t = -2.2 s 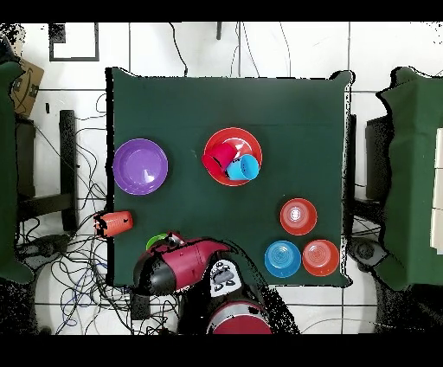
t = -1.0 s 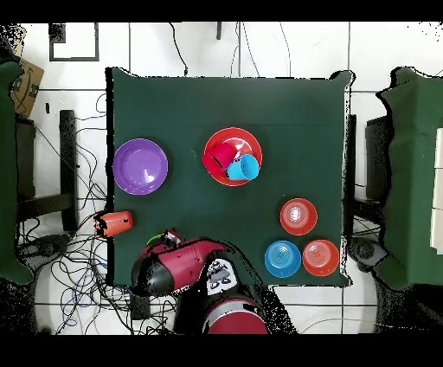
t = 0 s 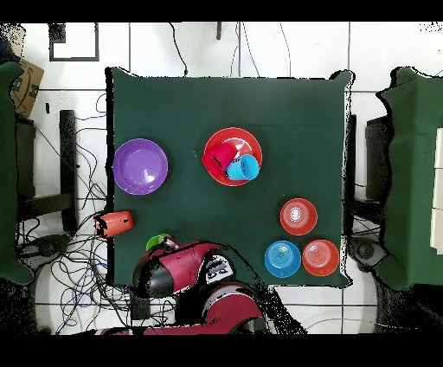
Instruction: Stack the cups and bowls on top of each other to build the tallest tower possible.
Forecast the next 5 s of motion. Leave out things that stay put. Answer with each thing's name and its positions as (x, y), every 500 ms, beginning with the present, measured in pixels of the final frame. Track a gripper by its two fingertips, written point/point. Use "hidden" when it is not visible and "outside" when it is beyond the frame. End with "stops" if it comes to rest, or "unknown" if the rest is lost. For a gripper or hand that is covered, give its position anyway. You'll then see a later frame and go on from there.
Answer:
green cup: (161, 247) (161, 247) (161, 247) (161, 247) (161, 249) (164, 246) (173, 229) (180, 216) (180, 209) (183, 197) (190, 179)
gripper: (163, 251)/(170, 240) (162, 252)/(170, 242) (162, 251)/(169, 241) (162, 250)/(169, 241) (164, 245)/(164, 245) (164, 243)/(164, 243) (177, 223)/(177, 223) (188, 209)/(188, 209) (190, 202)/(190, 202) (192, 192)/(192, 192) (203, 169)/(203, 169)

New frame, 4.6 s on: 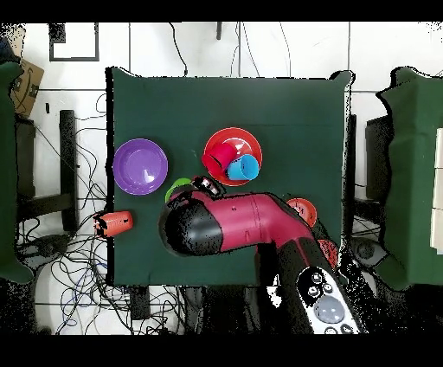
green cup: (183, 194) (192, 176) (199, 163) (207, 152) (215, 145) (223, 140) (226, 136) (228, 135) stops
gripper: (194, 186)/(194, 186) (206, 166)/(206, 166) (215, 152)/(215, 152) (222, 142)/(222, 142) (231, 134)/(231, 134) (239, 129)/(239, 129) (240, 125)/(240, 125) stops

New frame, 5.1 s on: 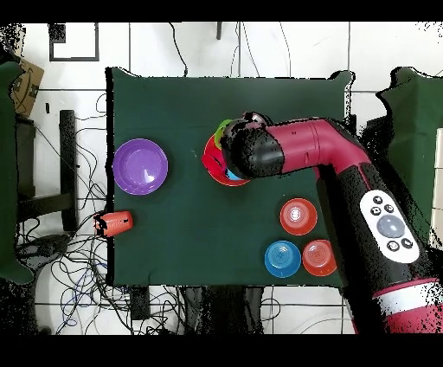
green cup: (230, 136) (230, 134) (230, 135) (230, 133) (230, 133) (229, 135) (229, 136) (229, 137) (227, 141) (225, 145) (225, 145)
crimson cup: (219, 159) (219, 159) (219, 159) (219, 159) (219, 159) (218, 159) (219, 159) (218, 160) (217, 162) (215, 165) (214, 166)
gripper: (240, 125)/(240, 125) (241, 124)/(241, 124) (239, 126)/(239, 126) (240, 123)/(240, 123) (240, 123)/(240, 123) (238, 125)/(238, 125) (238, 126)/(238, 126) (239, 126)/(239, 126) (235, 132)/(235, 132) (233, 136)/(233, 136) (233, 137)/(233, 137)

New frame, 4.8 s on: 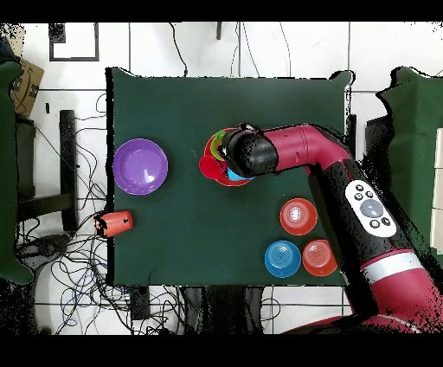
gripper: (233, 137)/(233, 137) (233, 137)/(233, 137) (233, 138)/(233, 138) (234, 141)/(234, 141) (236, 141)/(236, 141) (236, 140)/(236, 140) (232, 144)/(238, 138) (230, 150)/(240, 140) (232, 151)/(242, 141) (237, 148)/(247, 138) (238, 151)/(250, 140)

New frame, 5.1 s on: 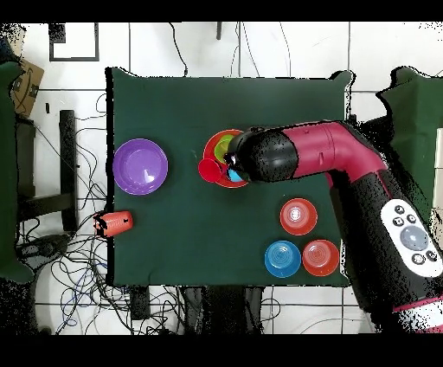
gripper: (238, 151)/(249, 140) (238, 156)/(249, 144) (241, 157)/(253, 146) (249, 166)/(259, 155) (260, 178)/(270, 166) (274, 184)/(281, 171) (276, 180)/(283, 166) (278, 180)/(285, 167) (285, 185)/(292, 173) (281, 199)/(288, 187) (288, 214)/(296, 202)

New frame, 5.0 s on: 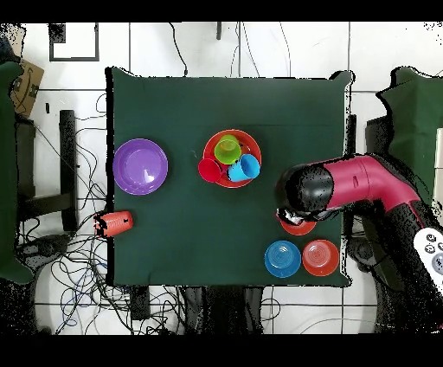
gripper: (289, 215)/(296, 203) (291, 217)/(298, 205) (290, 217)/(297, 205) (281, 215)/(288, 202) (273, 211)/(280, 199) (265, 204)/(272, 192) (264, 203)/(270, 190) (260, 196)/(266, 184) (262, 183)/(269, 170) (264, 178)/(271, 166) (256, 173)/(263, 161)

